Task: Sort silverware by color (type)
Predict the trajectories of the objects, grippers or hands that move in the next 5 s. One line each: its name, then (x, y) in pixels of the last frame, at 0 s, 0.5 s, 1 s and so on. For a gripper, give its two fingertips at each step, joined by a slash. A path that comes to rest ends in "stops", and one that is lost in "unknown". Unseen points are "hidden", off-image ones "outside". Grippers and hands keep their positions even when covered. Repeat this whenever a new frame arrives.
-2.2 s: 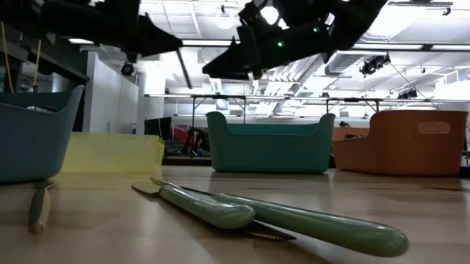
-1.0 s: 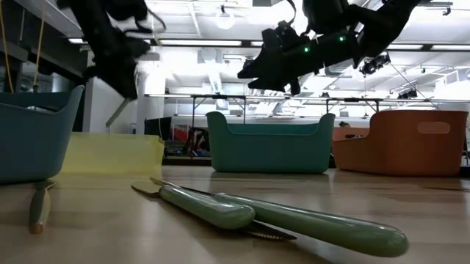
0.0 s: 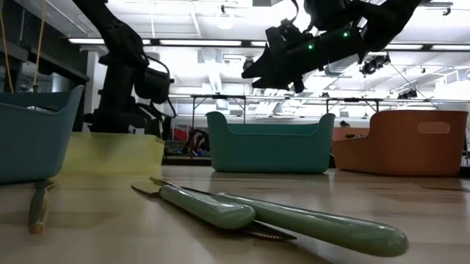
robot's left gripper: (102, 159)/(103, 160) (96, 167)/(98, 168) (94, 166)/(99, 168) (109, 137)/(114, 139) (134, 77)/(141, 76) (148, 45)/(153, 41) (187, 22)/(187, 13) (197, 26)/(198, 19) (196, 36)/(198, 30) stops
robot's right gripper: (243, 77)/(252, 86) (243, 78)/(252, 86) (243, 78)/(252, 86) (244, 80)/(252, 88) (244, 80)/(252, 88) (244, 81)/(253, 89) (244, 80)/(253, 88) (240, 69)/(247, 79) (238, 63)/(243, 75) (252, 39)/(256, 56) (277, 55)/(285, 87)

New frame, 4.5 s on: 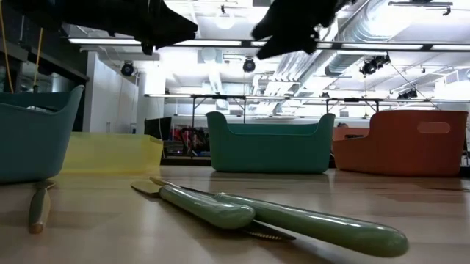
green-handled knife: (288, 216) (288, 216) (288, 216) (288, 216) (288, 216) (282, 215) (281, 205) (297, 176) (320, 139) (342, 102) (318, 72)
green-handled knife: (195, 203) (195, 203) (195, 203) (195, 203) (195, 203) (119, 210) (60, 216) (56, 218) stops
gold serrated knife: (223, 215) (223, 215) (223, 215) (223, 215) (223, 215) (159, 223) (112, 231) stops
slender gold utensil: (41, 205) (41, 205) (41, 205) (41, 205) (41, 205) (23, 209) (5, 216) (2, 219) stops
robot's left gripper: (196, 34)/(198, 28) (195, 35)/(197, 29) (194, 32)/(195, 22) (195, 27)/(196, 17) (195, 23)/(196, 12) (195, 23)/(196, 12) (195, 23)/(196, 12) (195, 23)/(196, 12) (195, 21)/(196, 9) (196, 16)/(195, 4) (199, 19)/(199, 9)
robot's right gripper: (252, 39)/(256, 56) (277, 55)/(285, 87) (264, 132)/(294, 146) (290, 169)/(328, 175) (308, 244)/(349, 230) (332, 256)/(346, 246) (352, 247)/(357, 241) (387, 186)/(388, 180) (415, 157)/(413, 152) (380, 106)/(383, 107) (291, 88)/(294, 90)

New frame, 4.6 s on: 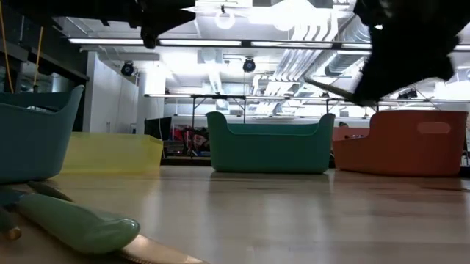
green-handled knife: (347, 95) (311, 66) (275, 37) (239, 9) (226, 14) (214, 19) (210, 25) (185, 39) (161, 46) (150, 46) (140, 59)
robot's left gripper: (195, 14)/(195, 3) (201, 26)/(202, 17) (205, 25)/(207, 18) (209, 21)/(209, 6) (218, 23)/(219, 5) (219, 18)/(219, 5) (217, 22)/(217, 20) (185, 51)/(186, 50) (163, 53)/(163, 52) (157, 45)/(158, 44) (149, 62)/(150, 61)
robot's right gripper: (359, 103)/(362, 105) (282, 85)/(285, 87) (256, 63)/(258, 64) (245, 43)/(246, 46) (222, 43)/(224, 45) (221, 45)/(222, 48) (221, 49)/(224, 54) (236, 68)/(240, 71) (286, 73)/(291, 73) (320, 50)/(322, 58) (320, 54)/(322, 61)

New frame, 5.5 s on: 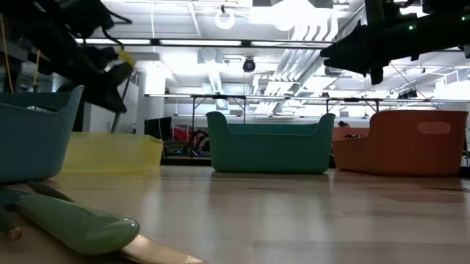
green-handled knife: (126, 89) (104, 115) hidden hidden hidden hidden hidden hidden hidden hidden hidden
robot's left gripper: (122, 111)/(123, 111) (99, 122)/(101, 123) (101, 147)/(102, 147) (91, 161)/(93, 162) (98, 161)/(102, 163) (136, 118)/(138, 118) (193, 37)/(193, 35) (187, 25)/(187, 25) (187, 26)/(187, 25) (188, 27)/(188, 27) (191, 32)/(191, 32)
robot's right gripper: (321, 55)/(323, 62) (321, 55)/(323, 62) (321, 54)/(323, 62) (321, 54)/(323, 62) (321, 54)/(323, 62) (321, 55)/(323, 62) (321, 57)/(323, 64) (321, 38)/(320, 46) (323, 30)/(320, 38) (322, 32)/(320, 40) (321, 36)/(321, 37)

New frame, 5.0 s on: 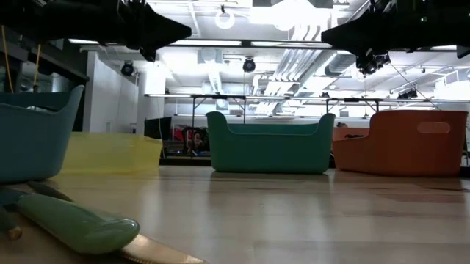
green-handled knife: (56, 218) (56, 218) (56, 218) (56, 218) (56, 218) (56, 218) (56, 218) (56, 218) (56, 218) (59, 217) (68, 215)
robot's left gripper: (191, 32)/(191, 32) (192, 31)/(192, 31) (192, 31)/(192, 31) (192, 31)/(192, 31) (192, 31)/(192, 31) (192, 31)/(192, 31) (192, 32)/(192, 32) (200, 33)/(200, 33) (151, 18)/(151, 18) (7, 156)/(7, 156) outside

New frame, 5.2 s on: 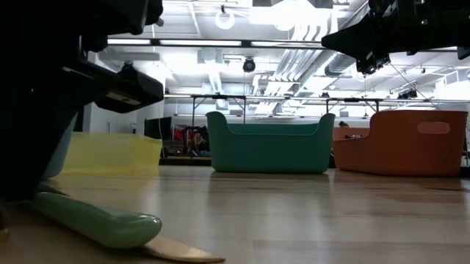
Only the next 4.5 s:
green-handled knife: (71, 214) (74, 213) (80, 211) (86, 210) (95, 204) (112, 195) (126, 189) stops
gold serrated knife: (120, 228) (122, 228) (129, 225) (134, 222) (146, 213) (128, 198) (93, 187) (90, 188) stops
robot's left gripper: (19, 200)/(19, 200) (24, 195)/(24, 195) (42, 192)/(42, 192) (94, 182)/(94, 182) (68, 212)/(68, 212) (159, 194)/(159, 194) (205, 176)/(205, 176) (223, 126)/(223, 126) (223, 160)/(225, 161) (216, 187)/(222, 189)

